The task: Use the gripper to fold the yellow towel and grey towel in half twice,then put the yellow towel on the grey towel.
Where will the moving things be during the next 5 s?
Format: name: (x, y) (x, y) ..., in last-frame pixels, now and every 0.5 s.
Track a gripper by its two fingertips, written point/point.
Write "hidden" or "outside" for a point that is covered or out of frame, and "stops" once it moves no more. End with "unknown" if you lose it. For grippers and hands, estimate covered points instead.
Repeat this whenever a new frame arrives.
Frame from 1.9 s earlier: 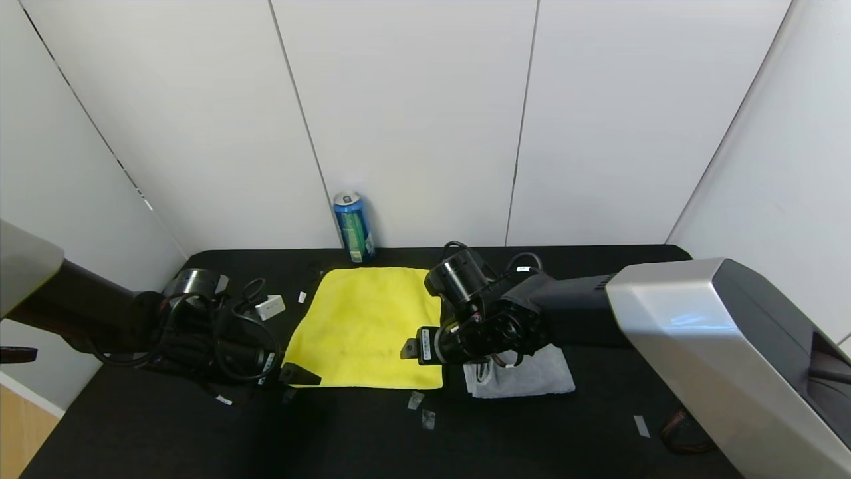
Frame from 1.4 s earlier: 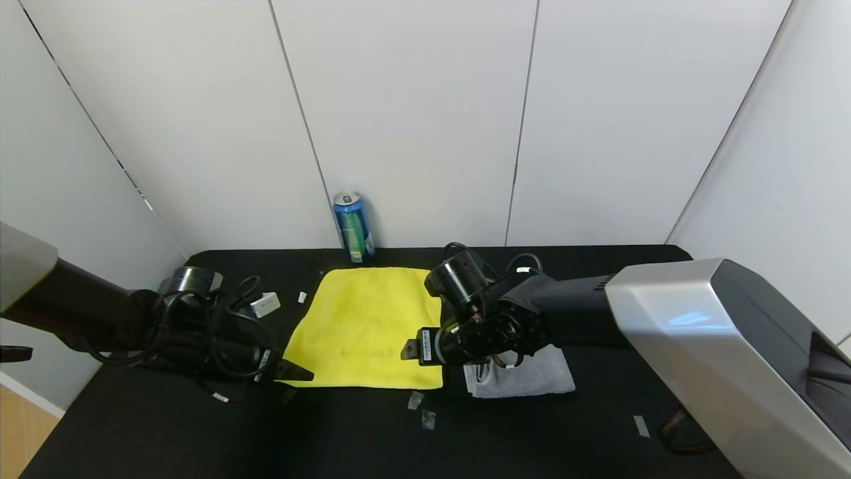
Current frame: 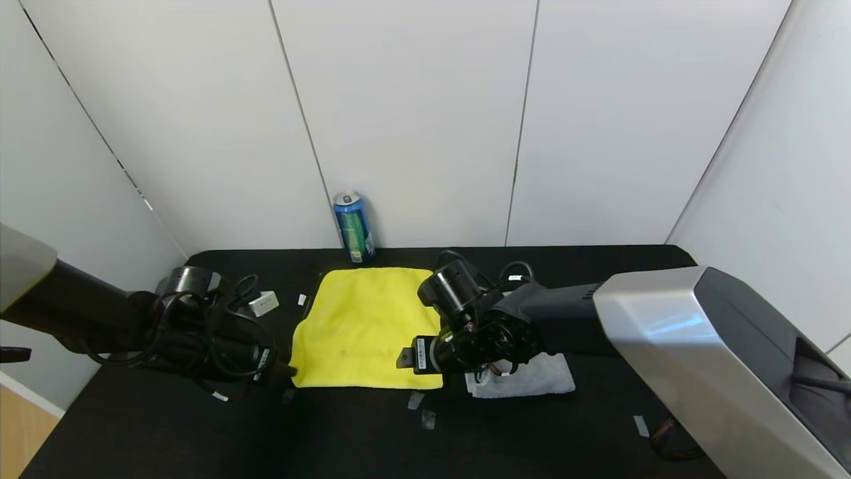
yellow towel: (371, 329) (371, 329) (371, 329) (371, 329) (371, 329) (369, 332) (365, 336) (362, 340) (359, 342) (357, 346) (355, 349)
robot's left gripper: (290, 374)/(292, 375) (288, 373)/(290, 373) (288, 373)/(290, 373) (288, 373)/(290, 373) (285, 373)/(288, 373) (275, 379)/(277, 380) (269, 374)/(272, 374) (259, 366)/(262, 367) (247, 357)/(250, 357) (237, 349)/(239, 349) (232, 347)/(235, 348)
robot's right gripper: (403, 364)/(455, 363) (400, 369)/(452, 368) (404, 372)/(443, 371) (422, 372)/(426, 372) (423, 372)/(427, 372) (424, 369)/(428, 369) (418, 371)/(423, 371) (421, 374)/(425, 374) (424, 375)/(429, 375) (424, 381)/(428, 381) (419, 387)/(424, 386)

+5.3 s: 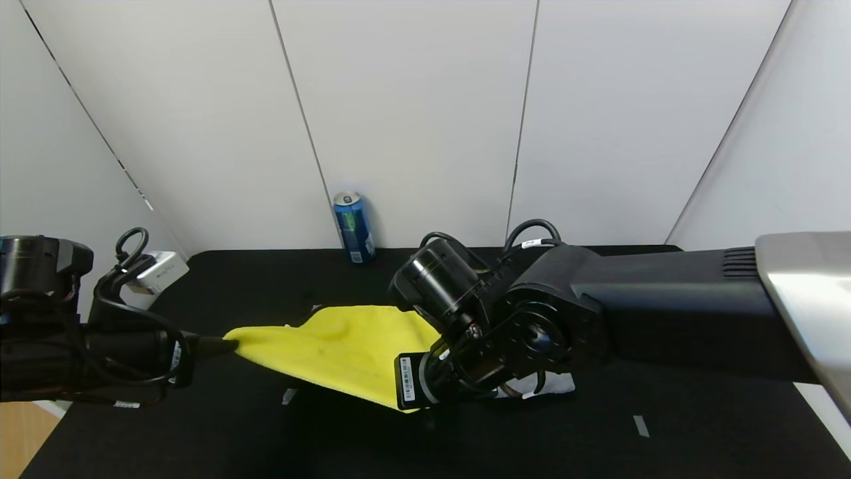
yellow towel: (354, 351) (352, 353) (357, 348) (358, 344) (358, 342) (359, 340) stops
robot's left gripper: (230, 346)/(233, 347) (228, 345)/(230, 346) (239, 350)/(242, 351) (253, 345)/(255, 345) (277, 321)/(279, 322) (300, 312)/(302, 313) (298, 311)/(300, 311) (294, 308)/(296, 308) (288, 306)/(303, 311) (280, 304)/(310, 312) (268, 297)/(305, 306)
robot's right gripper: (420, 394)/(425, 393) (418, 395)/(423, 394) (422, 381)/(427, 380) (424, 359)/(428, 359) (423, 351)/(427, 351) (423, 340)/(426, 341) (425, 338)/(429, 339) (428, 332)/(431, 333) (426, 327)/(439, 330) (410, 311)/(445, 320) (407, 300)/(450, 312)

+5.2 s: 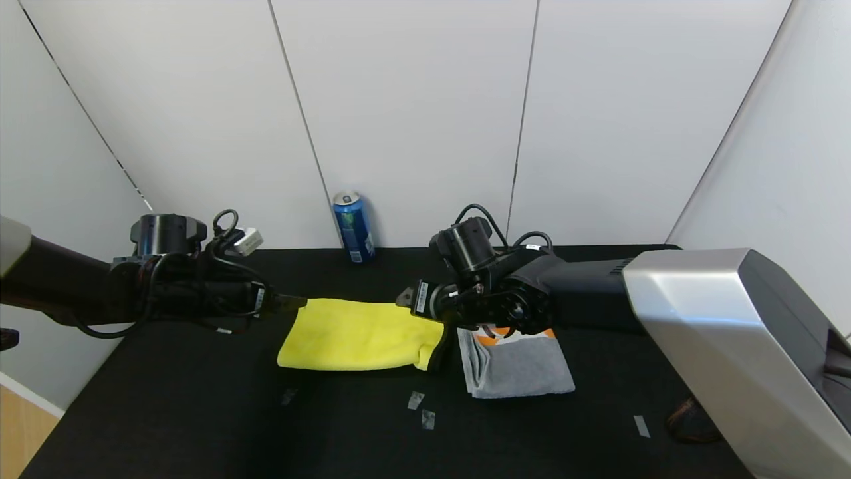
yellow towel: (362, 334) (362, 334) (362, 334) (362, 334) (362, 334) (362, 334) (362, 334) (362, 334) (363, 335) (358, 333) (340, 331)
robot's left gripper: (265, 293)/(303, 303) (269, 296)/(308, 305) (270, 313)/(309, 317) (274, 328)/(313, 331) (286, 336)/(323, 340) (291, 338)/(329, 343) (291, 337)/(329, 342) (300, 338)/(320, 340) (307, 337)/(309, 338) (300, 332)/(302, 332) (266, 325)/(268, 325)
robot's right gripper: (402, 303)/(448, 315) (399, 312)/(447, 324) (399, 317)/(448, 328) stops

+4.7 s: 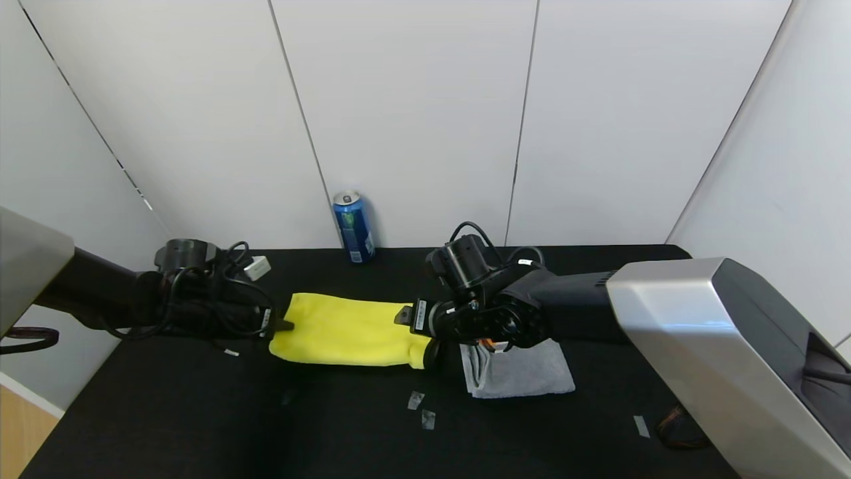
yellow towel: (354, 331) (330, 331) (332, 333) (343, 333) (357, 334) (363, 336) (366, 340) stops
robot's left gripper: (289, 328)/(291, 328) (250, 325)/(252, 325) (261, 323)/(263, 323) (292, 314)/(295, 315) (330, 317)/(333, 318) (363, 342)/(365, 344) (383, 372)/(385, 374) (393, 379)/(395, 381) (394, 381)/(397, 383) (393, 372)/(396, 374) (383, 357)/(409, 379)
robot's right gripper: (400, 321)/(450, 332) (400, 321)/(450, 332) (401, 319)/(451, 331) (411, 312)/(458, 327) (425, 298)/(469, 317) (443, 268)/(484, 294) (447, 255)/(487, 283) stops

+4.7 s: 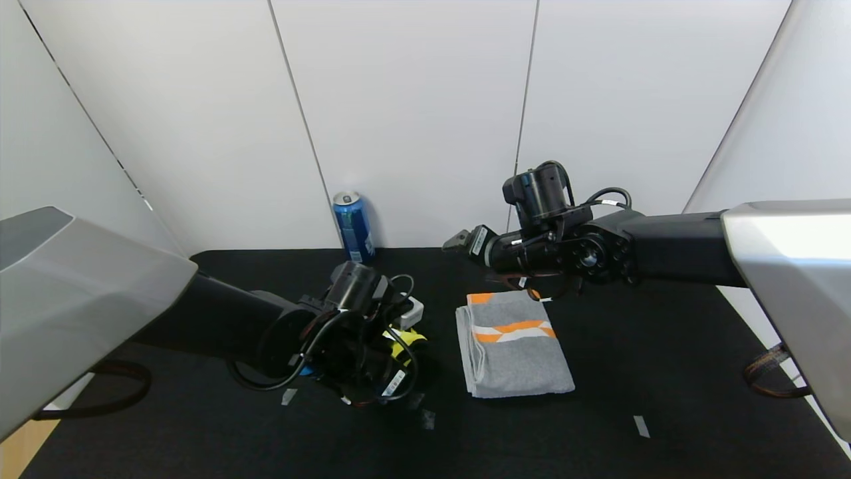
robot's left gripper: (390, 367)/(400, 377) (381, 348)/(412, 374) (381, 317)/(423, 350) (327, 290)/(373, 311) (292, 315)/(331, 321) (285, 353)/(322, 353) (297, 360)/(333, 361) (309, 356)/(345, 360) (319, 352)/(355, 357) (323, 357)/(359, 362) (323, 357)/(359, 362)
robot's right gripper: (447, 249)/(488, 277) (447, 249)/(488, 277) (447, 249)/(488, 277) (438, 261)/(480, 288) (409, 292)/(456, 317) (388, 320)/(436, 344) (379, 326)/(427, 349) (377, 343)/(426, 364) (378, 350)/(428, 370) (377, 343)/(426, 362) (369, 347)/(418, 363)

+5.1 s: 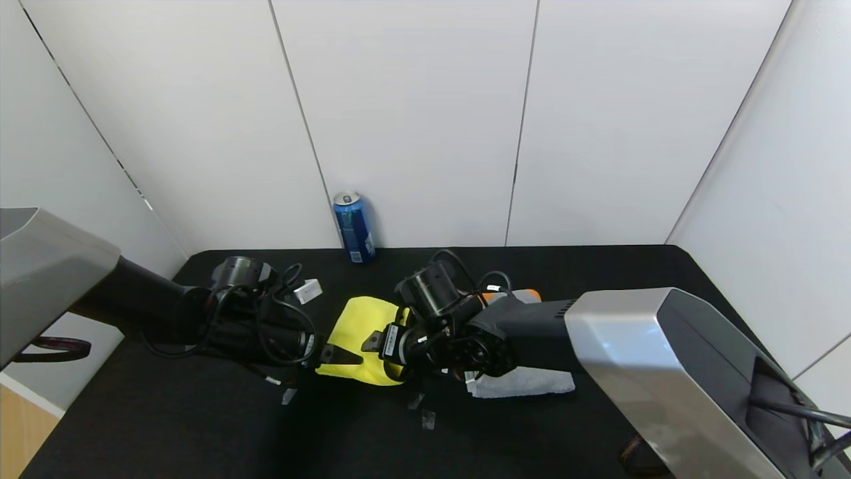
yellow towel: (371, 342) (371, 342) (372, 342) (372, 342) (372, 343) (371, 343) (370, 341) (375, 328) (381, 313) (407, 303) (440, 296)
robot's left gripper: (323, 357)/(359, 362) (324, 358)/(359, 362) (334, 360)/(349, 362) (341, 361)/(343, 361) (341, 360)/(343, 361) (341, 360)/(343, 361) (340, 358)/(342, 358) (335, 346)/(338, 346) (344, 325)/(347, 326) (369, 314)/(372, 315) (414, 309)/(418, 310)
robot's right gripper: (368, 348)/(418, 364) (368, 349)/(418, 365) (369, 349)/(419, 365) (366, 354)/(417, 366) (369, 357)/(406, 365) (383, 362)/(387, 362) (383, 362)/(387, 362) (385, 349)/(389, 350) (398, 334)/(402, 335) (436, 312)/(440, 313) (476, 295)/(480, 296)

